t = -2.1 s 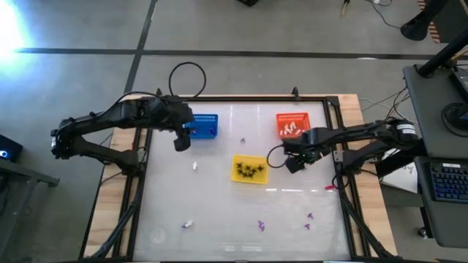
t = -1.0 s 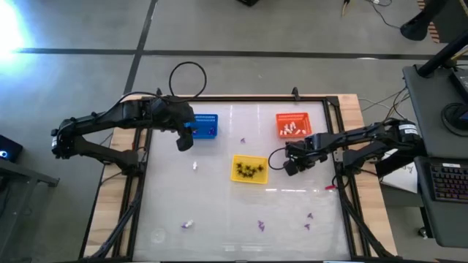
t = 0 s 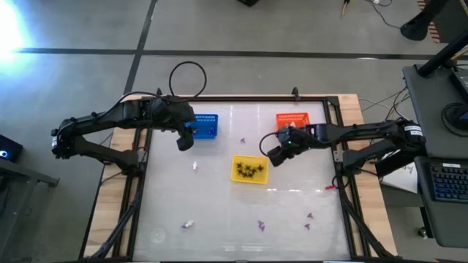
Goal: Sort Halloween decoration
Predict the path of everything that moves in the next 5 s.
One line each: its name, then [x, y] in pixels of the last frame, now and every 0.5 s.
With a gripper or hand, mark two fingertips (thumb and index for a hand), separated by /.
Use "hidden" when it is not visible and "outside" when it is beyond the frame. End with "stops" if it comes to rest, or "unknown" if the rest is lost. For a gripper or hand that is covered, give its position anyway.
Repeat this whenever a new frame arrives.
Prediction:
robot's left gripper: [196, 121]/[198, 128] [196, 121]/[198, 128] [195, 121]/[198, 128] [192, 126]/[194, 132] [188, 145]/[190, 152] [182, 170]/[183, 176] [179, 201]/[180, 207] [179, 216]/[180, 224] [181, 222]/[181, 229] [182, 221]/[182, 227] [189, 229]/[189, 232]
robot's right gripper: [272, 156]/[272, 156] [262, 162]/[262, 162] [258, 170]/[258, 170] [251, 170]/[253, 168] [252, 169]/[255, 165] [254, 162]/[257, 158] [263, 163]/[267, 159] [266, 175]/[270, 170] [268, 183]/[272, 179] stops

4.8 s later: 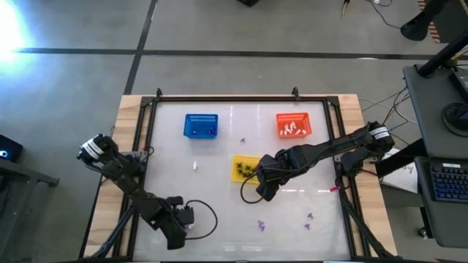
purple bat: [186, 227] hidden hidden hidden hidden hidden [195, 120] hidden hidden hidden [200, 133]
robot's left gripper: [185, 225]/[185, 229] [189, 231]/[189, 232] [186, 231]/[186, 231] [185, 210]/[185, 210] [191, 169]/[191, 169] [190, 133]/[190, 133] [192, 122]/[192, 122] [196, 124]/[196, 124] [199, 128]/[199, 128] [194, 129]/[195, 131] [184, 125]/[185, 128]
robot's right gripper: [268, 186]/[272, 181] [268, 186]/[272, 181] [268, 186]/[272, 181] [268, 185]/[272, 180] [268, 183]/[271, 178] [266, 177]/[270, 172] [265, 164]/[269, 159] [265, 152]/[269, 148] [267, 152]/[271, 148] [268, 154]/[273, 149] [283, 170]/[288, 166]

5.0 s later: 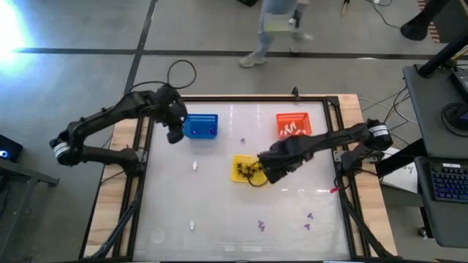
hand on the left: outside outside outside [44, 16]/[37, 12] [6, 50]/[1, 45] outside outside outside outside outside outside
hand on the right: [294, 20]/[296, 27] [195, 8]/[195, 16] [134, 15]/[134, 25] [65, 36]/[64, 51] [8, 88]/[6, 105] [16, 155]/[16, 171] outside outside outside outside outside
robot's left gripper: [184, 125]/[185, 128] [176, 122]/[177, 125] [171, 125]/[172, 129] [172, 128]/[172, 131] [171, 128]/[172, 131] [172, 128]/[172, 131] [172, 128]/[172, 131] [171, 128]/[172, 131] [172, 128]/[172, 131] [173, 124]/[174, 128] [173, 123]/[173, 127]
robot's right gripper: [283, 170]/[288, 166] [293, 198]/[299, 196] [308, 222]/[314, 219] [308, 220]/[314, 218] [309, 218]/[315, 216] [310, 215]/[312, 215] [310, 216]/[310, 216] [305, 215]/[305, 215] [289, 205]/[289, 205] [268, 179]/[268, 179] [251, 154]/[251, 154]

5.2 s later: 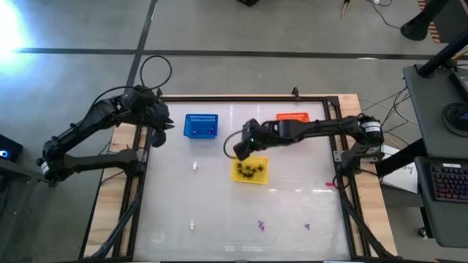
robot's right gripper: [244, 145]/[244, 145] [231, 130]/[231, 130] [219, 123]/[219, 123] [211, 125]/[211, 125] [210, 127]/[210, 127] [210, 126]/[210, 126] [211, 127]/[213, 123] [241, 135]/[242, 130] [243, 141]/[245, 137] [243, 141]/[244, 139] [242, 136]/[242, 136]

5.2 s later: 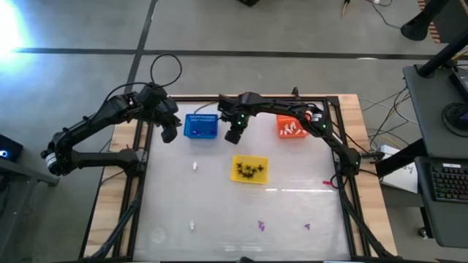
robot's left gripper: [180, 122]/[181, 124] [180, 122]/[181, 124] [180, 122]/[181, 124] [178, 124]/[179, 126] [178, 136]/[180, 138] [178, 154]/[180, 156] [185, 161]/[187, 163] [192, 165]/[193, 167] stops
robot's right gripper: [237, 132]/[237, 132] [212, 119]/[212, 119] [210, 124]/[210, 124] [208, 125]/[210, 122] [230, 129]/[233, 124] [242, 132]/[245, 128] [243, 140]/[247, 135] [250, 155]/[254, 150] [258, 169]/[261, 163] [263, 181]/[266, 175] [264, 181]/[267, 175]

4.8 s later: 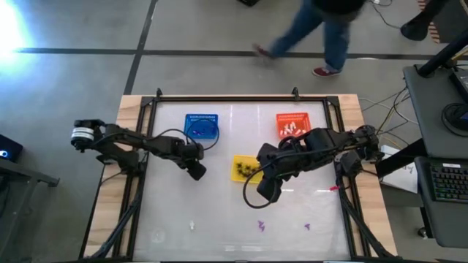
robot's left gripper: [193, 165]/[197, 169] [194, 166]/[195, 167] [203, 165]/[203, 165] [200, 164]/[201, 165] [204, 164]/[203, 168] [203, 165]/[202, 169] [203, 166]/[202, 170] [205, 167]/[204, 167] [210, 167]/[210, 168] [229, 151]/[229, 151] [233, 132]/[233, 132]
robot's right gripper: [263, 181]/[267, 175] [264, 181]/[267, 175] [265, 179]/[269, 173] [267, 179]/[271, 173] [267, 179]/[271, 173] [267, 179]/[271, 173] [267, 179]/[271, 173] [267, 179]/[270, 173] [267, 179]/[271, 174] [268, 179]/[271, 175] [265, 164]/[267, 161]

